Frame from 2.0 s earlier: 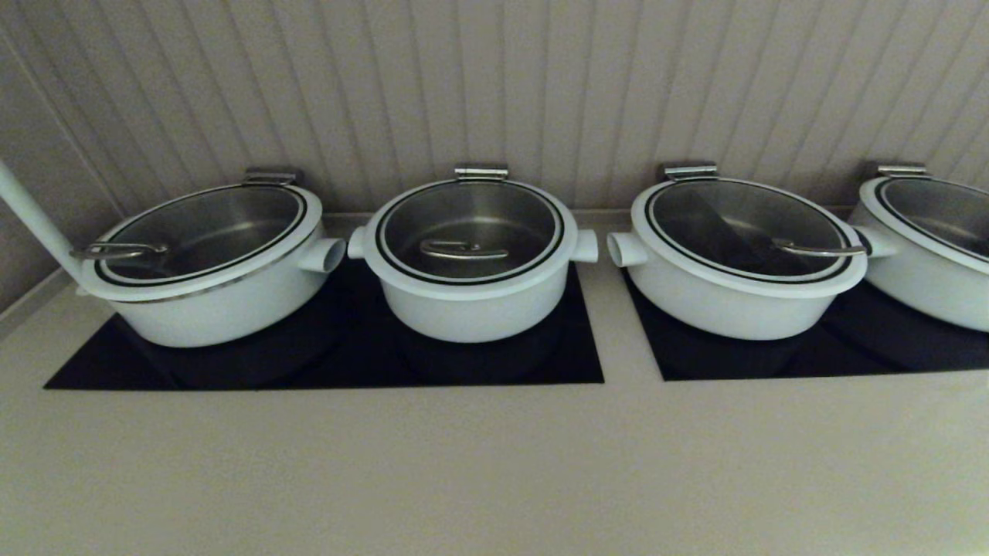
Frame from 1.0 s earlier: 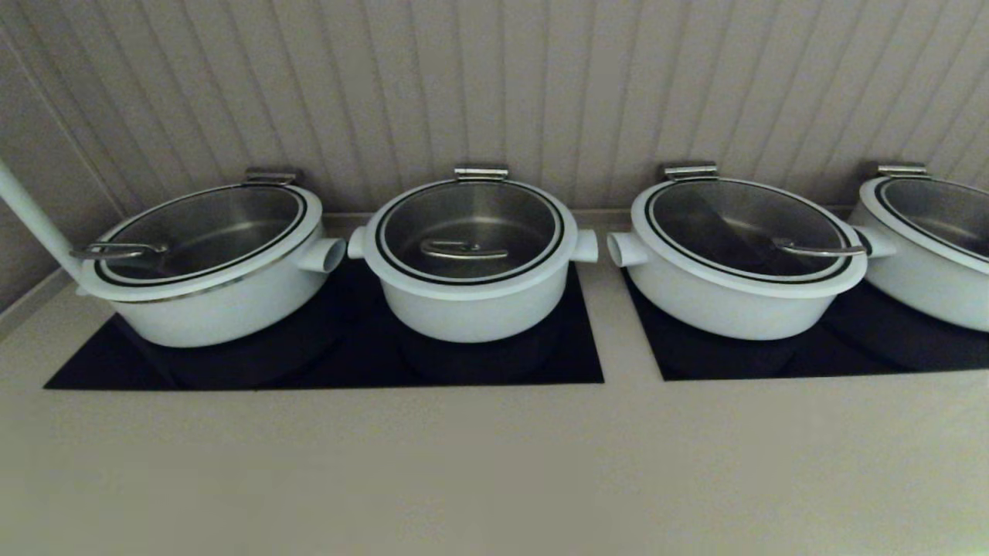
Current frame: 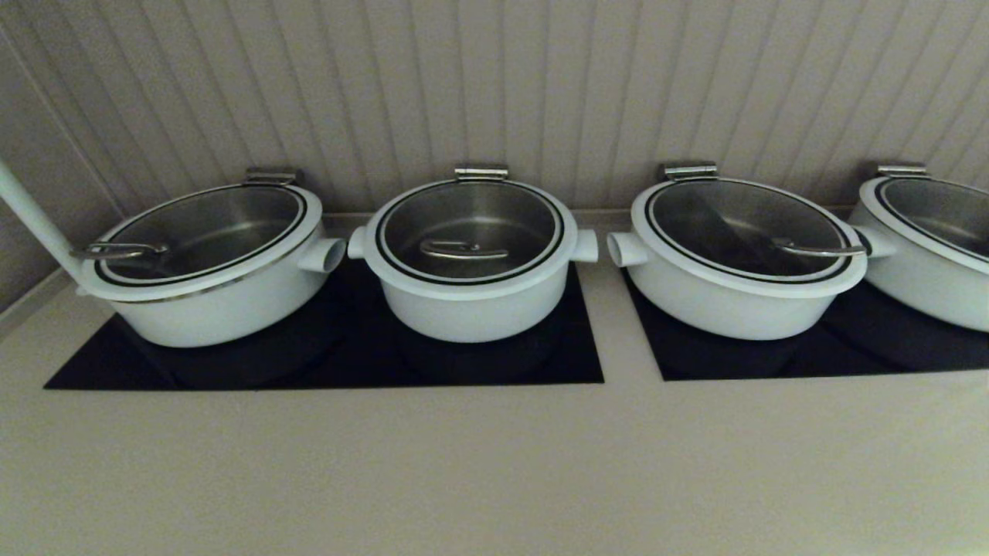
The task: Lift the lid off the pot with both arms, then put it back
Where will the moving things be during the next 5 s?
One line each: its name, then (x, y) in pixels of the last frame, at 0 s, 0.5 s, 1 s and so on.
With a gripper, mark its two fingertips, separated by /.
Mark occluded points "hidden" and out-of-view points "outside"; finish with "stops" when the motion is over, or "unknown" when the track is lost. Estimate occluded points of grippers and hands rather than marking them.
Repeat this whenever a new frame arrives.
robot's left gripper: outside outside (88, 397)/(91, 399) (213, 369)/(215, 371) (336, 315)/(338, 317) (399, 302)/(401, 304) (436, 297)/(438, 299) (465, 298)/(467, 300) (479, 295)/(481, 296) (480, 290)/(482, 292) (479, 282)/(480, 283)

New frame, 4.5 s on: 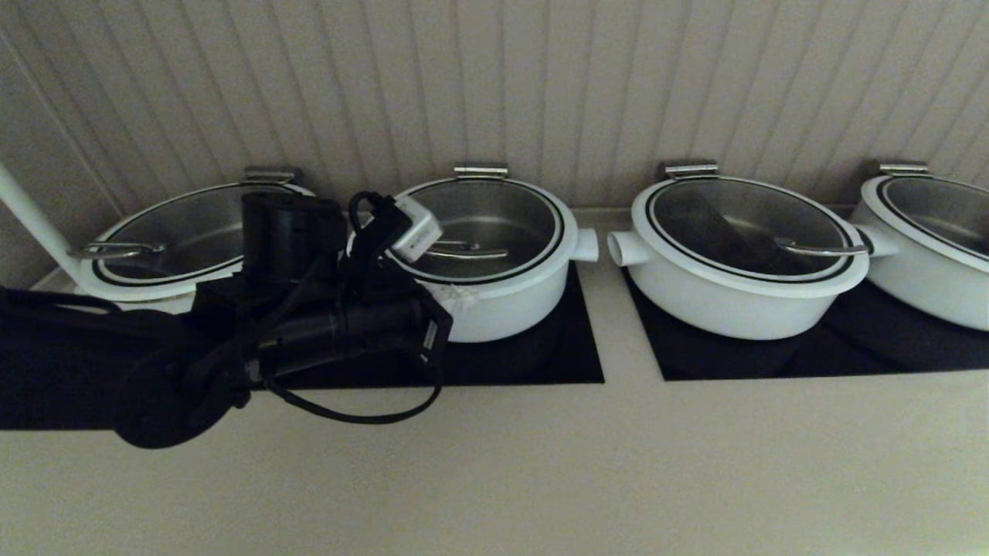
robot's left gripper: (481, 290)/(483, 292) (479, 281)/(481, 283) (477, 260)/(479, 261) (474, 256)/(476, 257) (476, 270)/(478, 271) (471, 253)/(473, 254) (462, 235)/(464, 236) (465, 208)/(467, 209) stops
robot's right gripper: outside outside outside outside outside outside outside outside outside outside (851, 319)/(854, 317)

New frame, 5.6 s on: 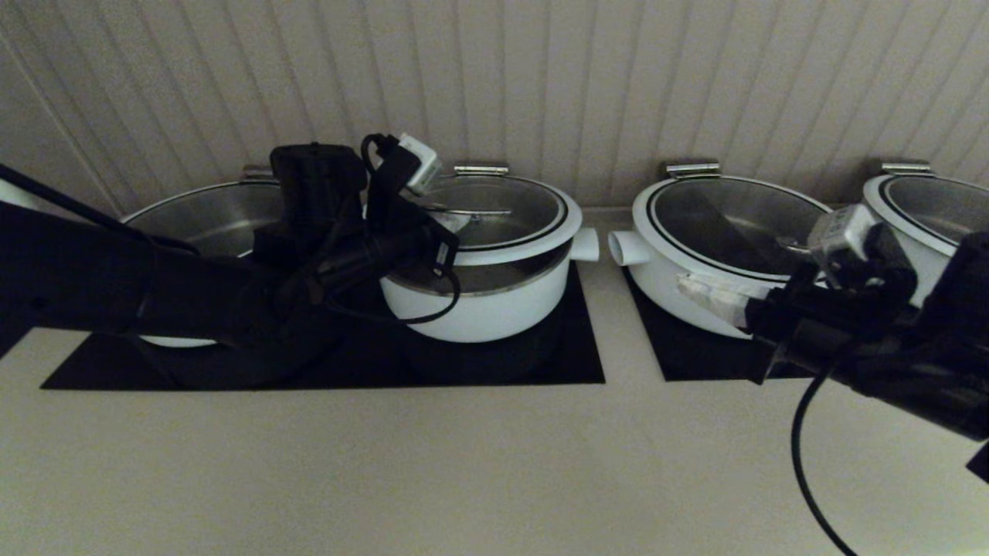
robot's left gripper: (467, 207)/(469, 209) (469, 201)/(471, 202) (469, 201)/(471, 202) (469, 200)/(471, 202) (467, 200)/(469, 201) (464, 198)/(466, 199) (461, 192)/(463, 193) (460, 187)/(462, 188) (458, 183)/(460, 184) (453, 191)/(455, 192) (443, 188)/(445, 189)
robot's right gripper: (674, 277)/(676, 275) (601, 262)/(603, 259) (587, 275)/(589, 273) (571, 273)/(573, 270) (549, 269)/(551, 267) (521, 269)/(523, 267) (518, 255)/(519, 253) (524, 236)/(526, 235) (530, 214)/(532, 213) stops

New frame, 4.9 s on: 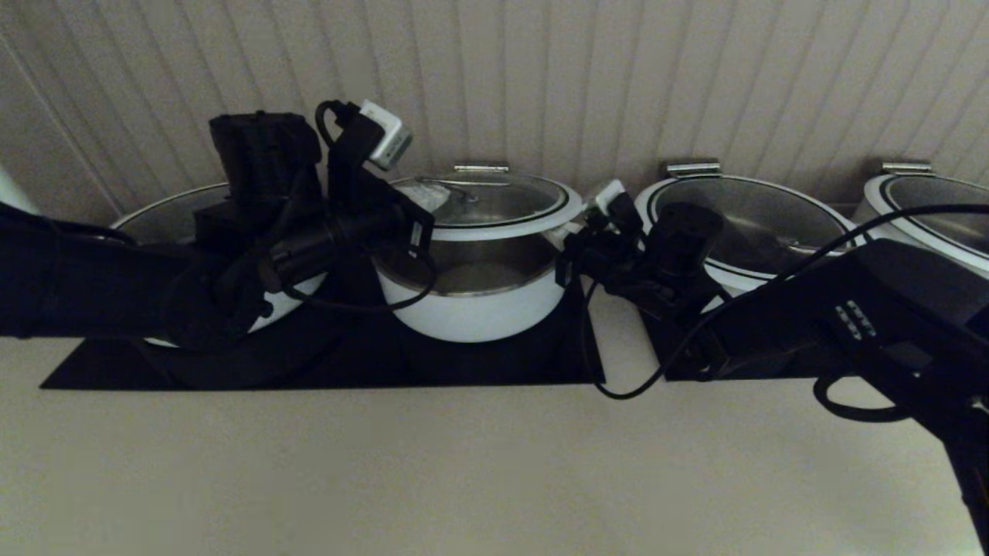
robot's left gripper: (447, 186)/(449, 188) (427, 200)/(429, 201) (398, 219)/(401, 220) (383, 276)/(385, 278) (391, 284)/(393, 285) (406, 262)/(408, 264) (413, 247)/(415, 248) (432, 242)/(434, 243) (434, 234)/(436, 236) (436, 234)/(438, 235) (437, 226)/(439, 227)

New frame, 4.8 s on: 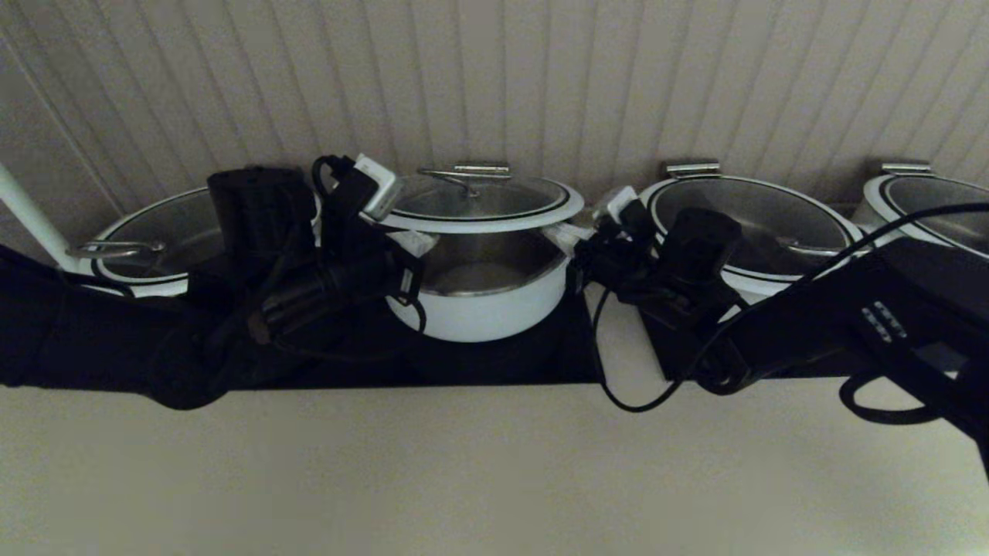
robot's right gripper: (540, 220)/(542, 219) (555, 230)/(557, 228) (612, 253)/(614, 251) (729, 288)/(731, 286) (882, 427)/(885, 425) outside outside outside outside outside outside

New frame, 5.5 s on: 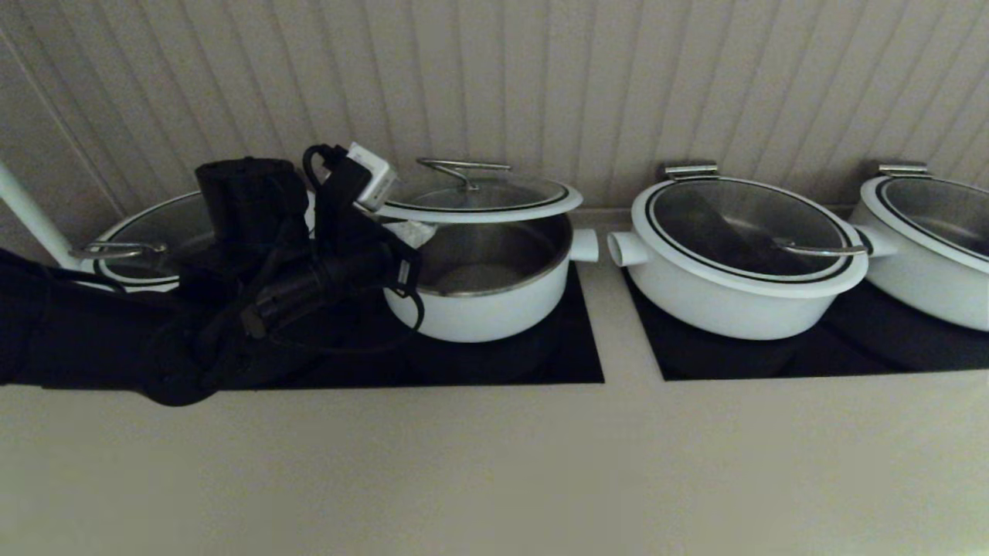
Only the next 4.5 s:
glass pot lid with white rim and metal handle: (467, 195) (467, 189) (466, 182) (465, 175) (465, 169) (465, 162) (467, 153) (469, 140) (470, 136) (471, 126)
robot's left gripper: (434, 219)/(436, 220) (434, 204)/(436, 205) (432, 194)/(434, 195) (430, 175)/(432, 176) (428, 170)/(430, 171) (427, 152)/(429, 153) (426, 130)/(429, 131) (426, 103)/(429, 104) (429, 98)/(432, 99) (429, 76)/(432, 77)

